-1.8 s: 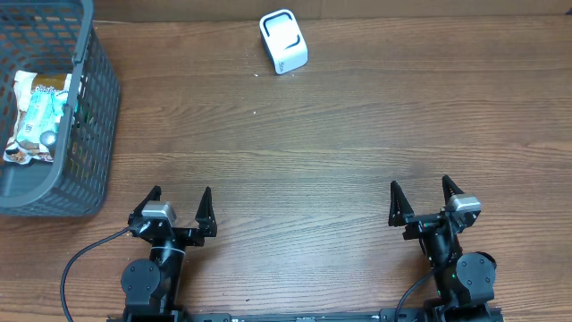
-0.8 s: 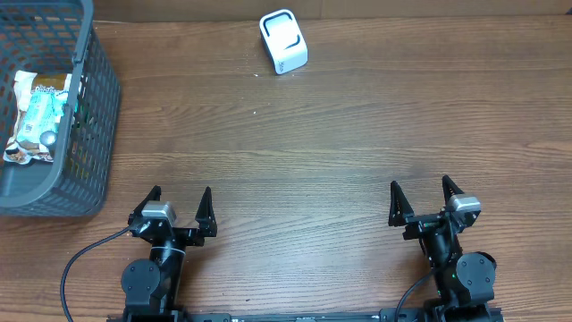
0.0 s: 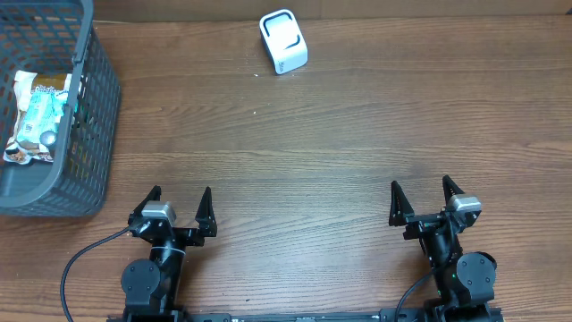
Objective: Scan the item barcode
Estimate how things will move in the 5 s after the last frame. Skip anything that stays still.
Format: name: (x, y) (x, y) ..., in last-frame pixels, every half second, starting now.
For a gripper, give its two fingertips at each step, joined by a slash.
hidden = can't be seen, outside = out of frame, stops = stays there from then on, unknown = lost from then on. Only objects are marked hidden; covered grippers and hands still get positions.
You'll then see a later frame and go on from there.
robot's left gripper: (161, 187)/(206, 189) (155, 189)/(201, 188) (145, 184)/(196, 185) (112, 171)/(174, 171) (109, 107)/(171, 108) outside/(66, 80) outside/(8, 100) outside/(40, 126) (28, 137)/(66, 129) (53, 143)/(85, 137) (59, 140)/(73, 137)

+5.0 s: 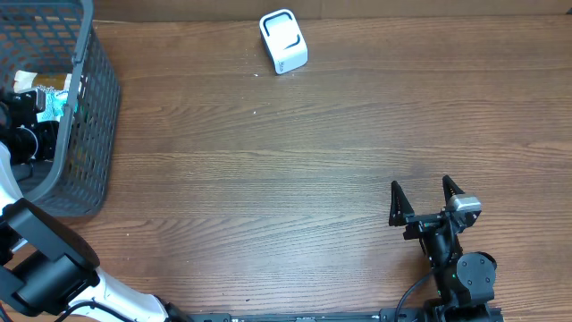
yellow bottle with silver cap: (63, 147) (32, 93) (33, 55) (152, 85) (232, 126) (313, 167) (323, 169) (331, 171) stops
robot's left gripper: (59, 140)/(73, 137) (1, 92)/(16, 86) outside/(18, 32) (146, 62)/(163, 61) (264, 110)/(279, 112) (311, 150)/(324, 153) (317, 152)/(330, 154) (326, 158)/(339, 160) (329, 157)/(342, 159) (315, 156)/(357, 162) (303, 120)/(353, 131)

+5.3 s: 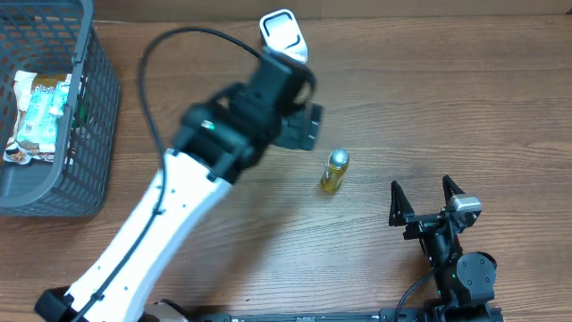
robot's left gripper: (248, 106)/(301, 115) (108, 73)/(169, 69) outside/(29, 46) outside/(31, 75) (40, 101)/(78, 95) (54, 99)/(84, 96) (59, 104)/(81, 102) (60, 110)/(80, 107) (48, 118)/(88, 109) (45, 111)/(87, 102) (66, 114)/(95, 108)

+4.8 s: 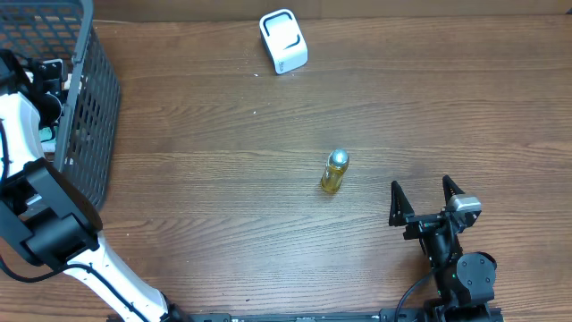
white jar with green lid: hidden hidden (13, 36) (154, 95) (253, 159) (287, 186) stops
small teal packet: hidden hidden hidden (185, 181) (180, 216) hidden (179, 221) (179, 221) hidden hidden (179, 221)
robot's left gripper: (61, 114)/(99, 107) (65, 111)/(89, 107) outside/(4, 17) (143, 83)/(173, 79) (247, 142)/(273, 146) (277, 171)/(301, 175) (275, 178)/(299, 181) (277, 177)/(300, 180) (269, 177)/(310, 182) (258, 155)/(302, 159) (191, 161)/(236, 151)

